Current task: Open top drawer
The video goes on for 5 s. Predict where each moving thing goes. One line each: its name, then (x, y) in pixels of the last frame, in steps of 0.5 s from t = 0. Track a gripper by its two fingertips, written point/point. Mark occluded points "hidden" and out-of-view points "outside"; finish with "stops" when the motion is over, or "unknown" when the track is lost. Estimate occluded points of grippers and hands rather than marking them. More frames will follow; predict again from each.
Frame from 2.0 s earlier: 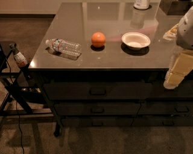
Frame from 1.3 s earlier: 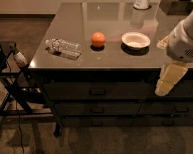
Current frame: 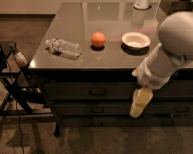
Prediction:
robot gripper with yellow fingers: (134, 115)/(133, 74) (124, 125)/(124, 86) (119, 128)/(120, 90) (116, 125)/(119, 90) (114, 120)/(117, 87) (113, 115)/(116, 85) (112, 111)/(115, 82) (112, 111)/(115, 83) (113, 113)/(115, 83) (114, 116)/(116, 85) (115, 119)/(117, 89)

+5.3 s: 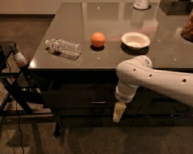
gray top drawer: (98, 94) (98, 95) (98, 95) (98, 95) (98, 95) (98, 95) (98, 95) (98, 96) (98, 99) (98, 104) (98, 108)
robot gripper with yellow fingers: (116, 121)/(118, 92) (119, 129)/(123, 95) (120, 131)/(125, 97) (118, 126)/(124, 93) (115, 122)/(120, 91) (111, 119)/(116, 90) (109, 118)/(112, 91) (113, 124)/(115, 96) (118, 131)/(119, 102) (124, 138)/(125, 109) (130, 145)/(131, 117)

